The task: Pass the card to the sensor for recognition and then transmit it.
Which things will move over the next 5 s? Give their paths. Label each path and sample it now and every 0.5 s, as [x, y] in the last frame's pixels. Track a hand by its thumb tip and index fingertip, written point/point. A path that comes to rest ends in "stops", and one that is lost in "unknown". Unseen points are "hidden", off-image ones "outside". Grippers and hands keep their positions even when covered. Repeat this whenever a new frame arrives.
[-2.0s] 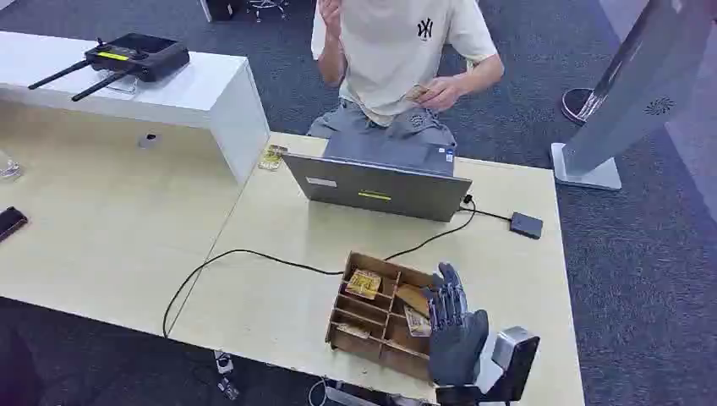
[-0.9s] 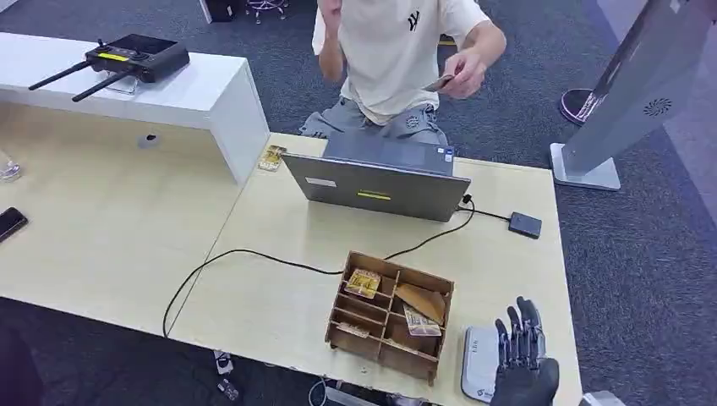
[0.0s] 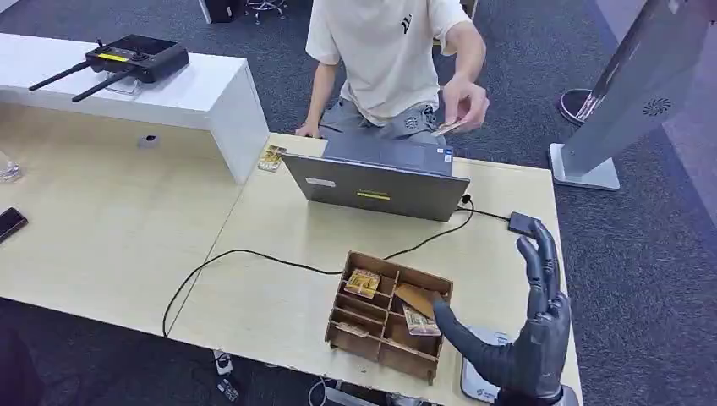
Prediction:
yellow printed card: [448, 128] [422, 148] [446, 172] [453, 176] [460, 180] [465, 188] [499, 206] [507, 259] [514, 320] [523, 330] [516, 339]
robot hand: [436, 298]/[522, 240] [434, 249]/[462, 193] [454, 210]/[449, 148] [458, 201]/[452, 161] [463, 192]/[454, 174] [467, 195]/[463, 182] [515, 212]/[511, 202] [524, 265]/[521, 253] [529, 326]/[529, 314] [536, 336]/[538, 323] [529, 343]/[530, 330]
human hand on the left: [310, 136]/[297, 135] [307, 136]/[292, 133] [305, 135]/[289, 131] [305, 135]/[289, 131] [305, 135]/[289, 131] [309, 136]/[294, 133] [315, 138]/[301, 137] [324, 140]/[315, 146] [324, 140]/[315, 146] [341, 129]/[337, 136] [383, 116]/[386, 132]
human hand on the right: [449, 122]/[463, 124] [429, 138]/[440, 144] [447, 154]/[463, 160] [456, 159]/[475, 164] [465, 165]/[488, 168] [463, 164]/[487, 172] [426, 128]/[432, 136] [425, 142]/[432, 149] [418, 142]/[426, 149] stops

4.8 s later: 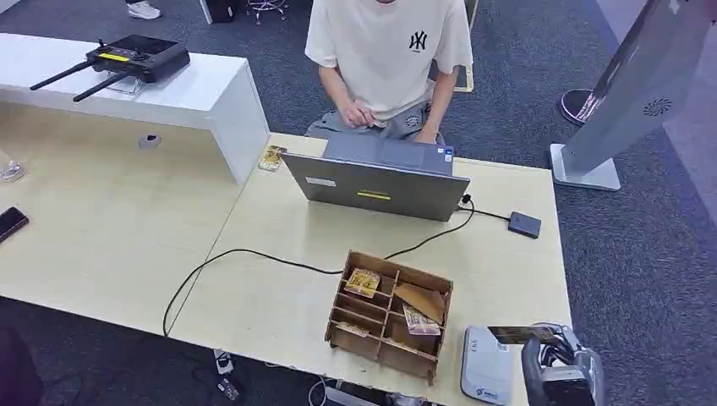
yellow printed card: [521, 334] [509, 345] [499, 350] [497, 350] [496, 349] [494, 345] [492, 343] stops
robot hand: [534, 339]/[536, 326] [520, 350]/[522, 335] [512, 353]/[512, 338] [510, 354]/[507, 338] [507, 352]/[502, 337] [501, 350]/[491, 334] [496, 347]/[486, 331] [494, 346]/[485, 329] stops
human hand on the left: [367, 111]/[373, 122] [407, 124]/[404, 147] [407, 124]/[405, 146] [405, 126]/[403, 148] [405, 124]/[402, 147] [405, 124]/[402, 148] [404, 127]/[401, 150] [405, 126]/[401, 150] stops

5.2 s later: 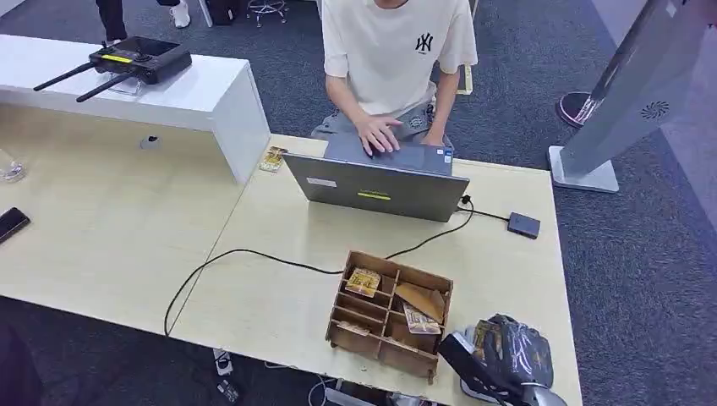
yellow printed card: [487, 340] [479, 334] [461, 325] [460, 326] [468, 326] [484, 309] [500, 292] [500, 268] [475, 233] [427, 169] [408, 133]
white card reader: [486, 365] [485, 365] [491, 365] [508, 365] stops
pale printed card: [421, 321] [420, 320] [410, 315] stops
robot hand: [490, 344]/[481, 326] [483, 339]/[474, 321] [464, 329]/[455, 309] [464, 330]/[455, 312] [473, 330]/[465, 312] [490, 312]/[485, 296] [506, 295]/[506, 281] [510, 271]/[510, 258] [494, 236]/[488, 224] [439, 172]/[439, 156] [422, 134]/[424, 118]
human hand on the left: [400, 122]/[398, 149] [403, 124]/[400, 151] [404, 124]/[402, 151] [405, 125]/[402, 150] [397, 130]/[392, 154] [379, 134]/[374, 153] [361, 138]/[357, 151] [351, 140]/[346, 150] stops
human hand on the right: [423, 142]/[430, 149] [423, 142]/[430, 149] [423, 142]/[430, 149] [423, 142]/[430, 149] [423, 142]/[430, 149] [423, 142]/[430, 149] [422, 142]/[429, 149] [418, 136]/[426, 143] [411, 120]/[417, 127] [395, 120]/[417, 136] [403, 122]/[421, 129]

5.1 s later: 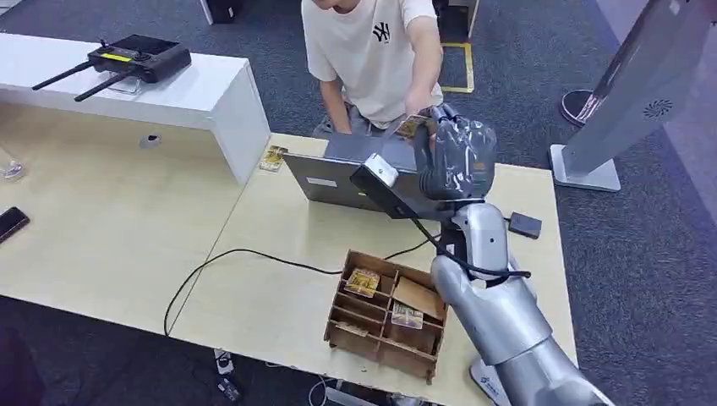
yellow printed card: [406, 128] [403, 91] hidden hidden hidden hidden hidden hidden hidden hidden hidden
robot hand: [421, 128]/[423, 112] [404, 160]/[421, 92] [401, 233]/[441, 161] [398, 306]/[461, 230] [360, 371]/[395, 286] [366, 363]/[384, 298] [373, 354]/[373, 310] [398, 344]/[392, 335] [397, 352]/[393, 341] [390, 369]/[383, 338] [390, 369]/[384, 336]
human hand on the right: [406, 122]/[421, 127] [411, 82]/[417, 89] [400, 106]/[406, 114] [390, 131]/[395, 140] [382, 136]/[388, 144] [385, 136]/[390, 144] [388, 136]/[392, 145] [381, 135]/[389, 143] [385, 135]/[397, 141] [475, 174]/[490, 177] [491, 297]/[537, 323]

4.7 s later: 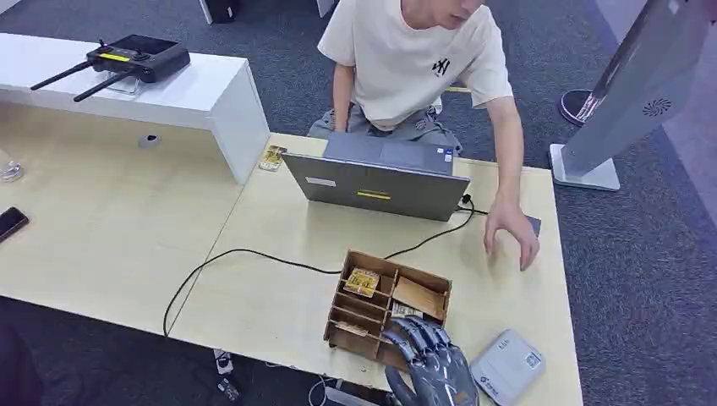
yellow printed card: [404, 347] [404, 347] [404, 347] [404, 347] [404, 347] [404, 347] [404, 347] [406, 342] [403, 344] [408, 338] [413, 332]
robot hand: [390, 369]/[384, 333] [390, 369]/[384, 339] [393, 358]/[389, 340] [395, 363]/[387, 327] [395, 361]/[389, 327] [396, 357]/[392, 326] [401, 352]/[399, 326] [407, 349]/[404, 333] [406, 351]/[404, 333] [415, 344]/[415, 326] [425, 336]/[425, 320]
human hand on the right: [488, 252]/[523, 268] [493, 326]/[546, 359] [492, 290]/[541, 308] [414, 131]/[422, 137] [390, 138]/[398, 146] [395, 140]/[401, 148] [392, 140]/[398, 148] [397, 140]/[401, 148] [398, 140]/[402, 148] [398, 127]/[402, 135] [398, 113]/[402, 121]

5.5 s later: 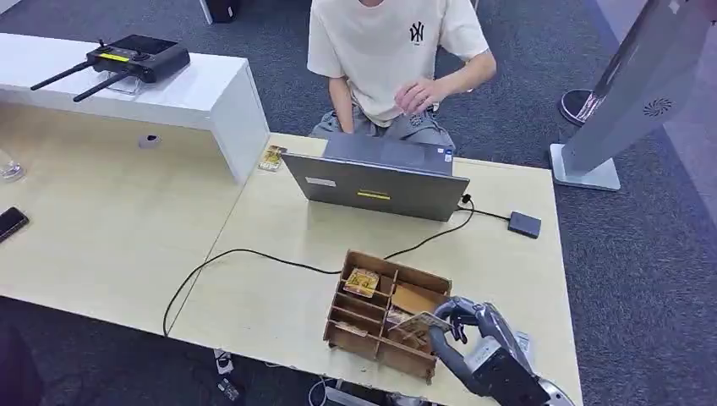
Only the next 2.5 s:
yellow printed card: [418, 325] [421, 296] [386, 204] [373, 148] [382, 135] hidden
robot hand: [435, 329]/[436, 313] [434, 301]/[435, 283] [397, 210]/[400, 192] [376, 155]/[379, 135] [384, 146]/[380, 126] [388, 159]/[376, 113]
human hand on the right: [398, 100]/[402, 108] [401, 97]/[409, 97] [386, 98]/[413, 112] [354, 122]/[392, 129] [370, 125]/[404, 130] [389, 100]/[404, 114]

